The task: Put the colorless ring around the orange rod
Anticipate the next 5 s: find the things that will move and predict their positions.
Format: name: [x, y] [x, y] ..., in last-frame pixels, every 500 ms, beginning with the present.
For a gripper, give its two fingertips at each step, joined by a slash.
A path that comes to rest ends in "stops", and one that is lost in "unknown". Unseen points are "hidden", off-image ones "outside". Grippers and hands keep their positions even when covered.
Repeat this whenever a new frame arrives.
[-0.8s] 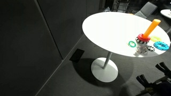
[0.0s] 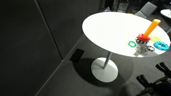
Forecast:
gripper: outside outside [166, 20]/[159, 24] [155, 29]/[147, 33] [152, 33]/[144, 37] [152, 34]/[144, 38] [153, 40]/[145, 44] [152, 44]/[144, 47] [148, 45]/[140, 48] [146, 46]/[138, 49] [145, 47]/[137, 50]

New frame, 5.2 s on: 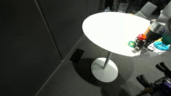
clear plastic ring: [142, 50] [141, 50] [142, 46] [143, 42] [149, 32] [154, 24] [158, 18] [159, 17] [160, 19] [159, 22] [146, 35]
gripper: [145, 47]/[137, 50] [144, 48]/[137, 51] [144, 47]/[136, 49] [146, 40]/[138, 42] [152, 30]/[143, 31] [156, 20]/[147, 21] [161, 15]/[151, 17] [165, 16]/[155, 17] [164, 18]/[154, 19] [162, 21]/[153, 22] [162, 22]/[152, 23]

